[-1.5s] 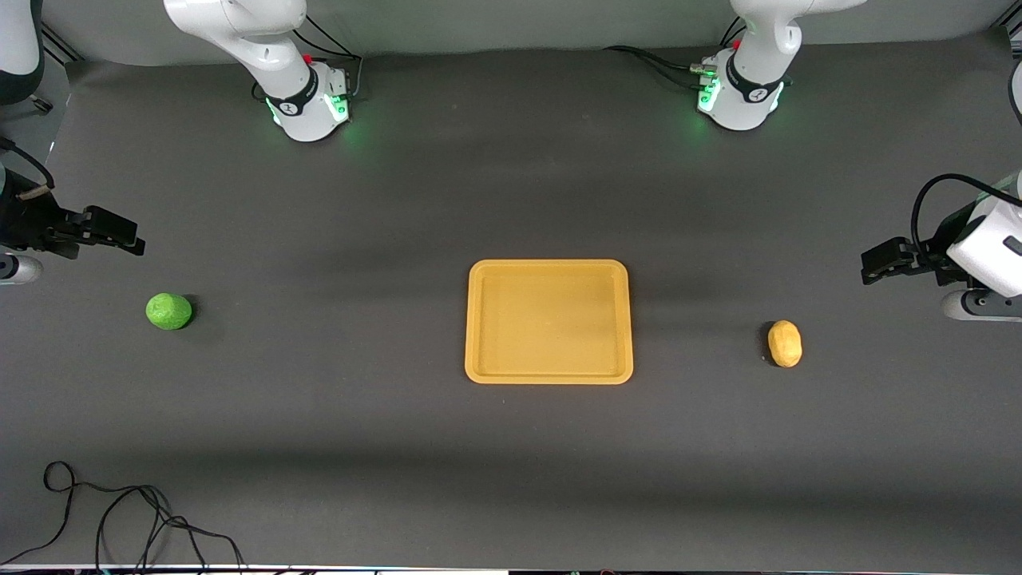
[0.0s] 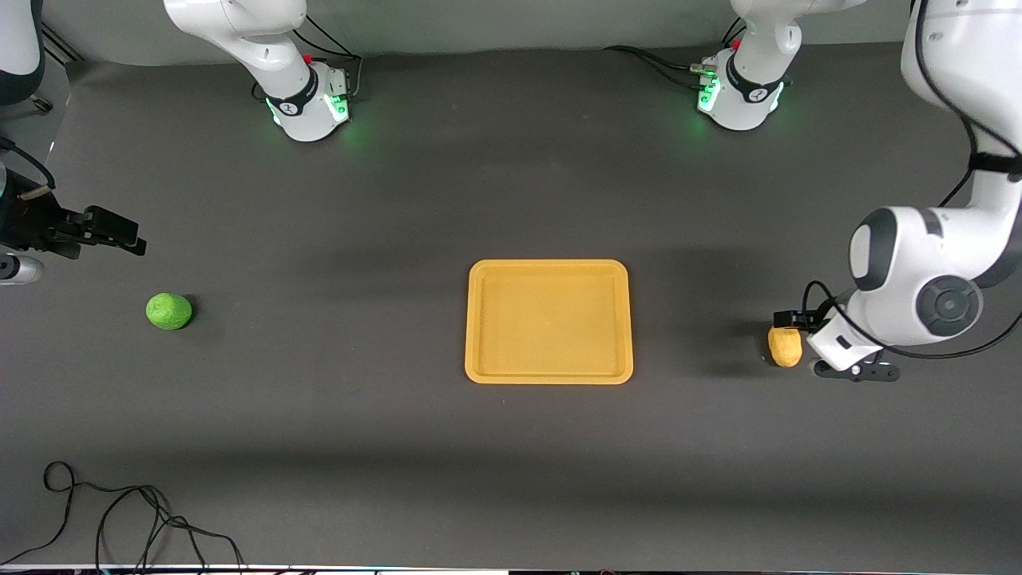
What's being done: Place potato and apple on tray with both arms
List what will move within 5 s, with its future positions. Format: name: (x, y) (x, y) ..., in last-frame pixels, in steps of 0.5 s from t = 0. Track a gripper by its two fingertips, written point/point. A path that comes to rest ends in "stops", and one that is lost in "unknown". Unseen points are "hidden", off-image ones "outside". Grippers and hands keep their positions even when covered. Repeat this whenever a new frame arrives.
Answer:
yellow potato: (784, 343) (788, 340) (792, 337) hidden hidden hidden hidden hidden (607, 323) stops
robot's left gripper: (782, 322)/(831, 325) (767, 340)/(811, 342) (767, 342)/(793, 343) (772, 337)/(800, 336) (680, 339)/(709, 336) (601, 327)/(627, 324) (591, 320)/(617, 318) (590, 327)/(633, 324) (681, 352)/(734, 344) (834, 324)/(899, 325) (870, 293)/(937, 298)
robot's right gripper: (80, 253)/(141, 250) (80, 253)/(140, 250) (80, 254)/(140, 251) (80, 255)/(141, 252) (83, 257)/(143, 254) (18, 259)/(78, 254) outside/(36, 238) (79, 272)/(125, 268) (124, 302)/(165, 297) (140, 313)/(178, 309) (154, 321)/(182, 318)

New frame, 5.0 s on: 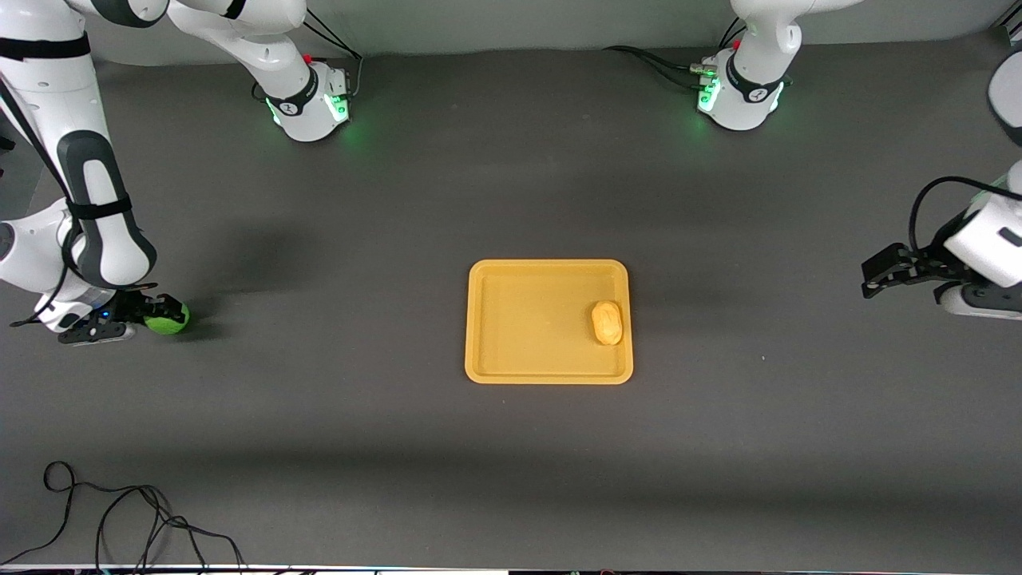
green apple: (166, 316) (218, 308) (271, 300) (323, 292) hidden hidden hidden hidden (541, 329) stops
robot's left gripper: (869, 292)/(935, 297) (872, 292)/(938, 295) (915, 285)/(984, 284) (911, 284)/(980, 284) (897, 280)/(967, 282) (895, 280)/(964, 282) (902, 270)/(970, 271) (878, 277)/(948, 282) stops
robot's right gripper: (152, 322)/(180, 319) (70, 325)/(106, 316) (75, 322)/(120, 312) (301, 295)/(345, 294) (496, 262)/(535, 265) (524, 309)/(557, 313) (526, 332)/(557, 335) (520, 318)/(566, 323) (432, 256)/(491, 265) (214, 245)/(276, 249) (95, 244)/(153, 244)

